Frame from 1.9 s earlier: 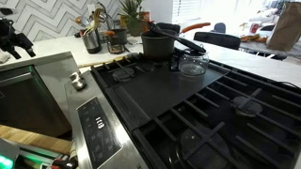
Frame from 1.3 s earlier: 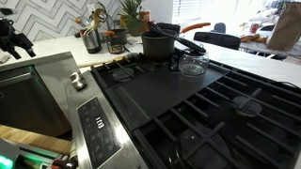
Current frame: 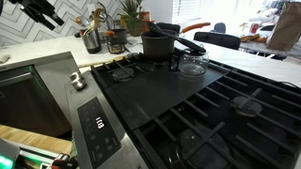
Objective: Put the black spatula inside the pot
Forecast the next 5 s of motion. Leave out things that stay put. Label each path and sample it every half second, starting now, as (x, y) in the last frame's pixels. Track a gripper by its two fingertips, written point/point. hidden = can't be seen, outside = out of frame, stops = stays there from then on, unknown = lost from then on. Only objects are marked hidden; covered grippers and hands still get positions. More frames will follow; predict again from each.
gripper: (63, 25)/(55, 30) (65, 23)/(58, 27) (73, 17)/(66, 20) (103, 13)/(90, 16) (135, 8)/(114, 13) (147, 7)/(126, 12) (147, 7)/(126, 11) (150, 11)/(128, 13) (167, 18)/(143, 21) (182, 23)/(159, 27) (183, 22)/(160, 26)

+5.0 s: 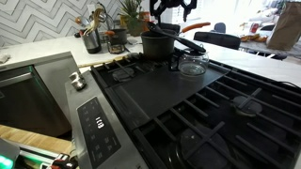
black spatula: (177, 38) (177, 38) (177, 38) (177, 38) (177, 38) (176, 38) (177, 35) (179, 30) (179, 27) (179, 24) (175, 28)
gripper: (183, 22)/(160, 26) (182, 18)/(161, 23) (184, 27)/(165, 32) (187, 33)/(170, 39) (189, 39)/(172, 45) (189, 44)/(176, 48) (186, 45)/(182, 47) (187, 39)/(187, 39) (188, 33)/(188, 33) (189, 31)/(189, 31) (184, 33)/(184, 33)

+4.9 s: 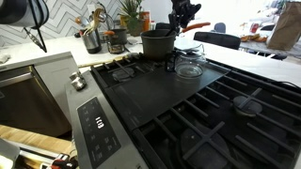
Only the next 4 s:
gripper: (185, 32)/(185, 32) (182, 37)/(181, 38) (182, 34)/(172, 38) (186, 18)/(170, 25) (174, 16)/(155, 21) (168, 17)/(148, 20) (159, 17)/(139, 20) (140, 18)/(124, 21) (121, 11)/(111, 18)

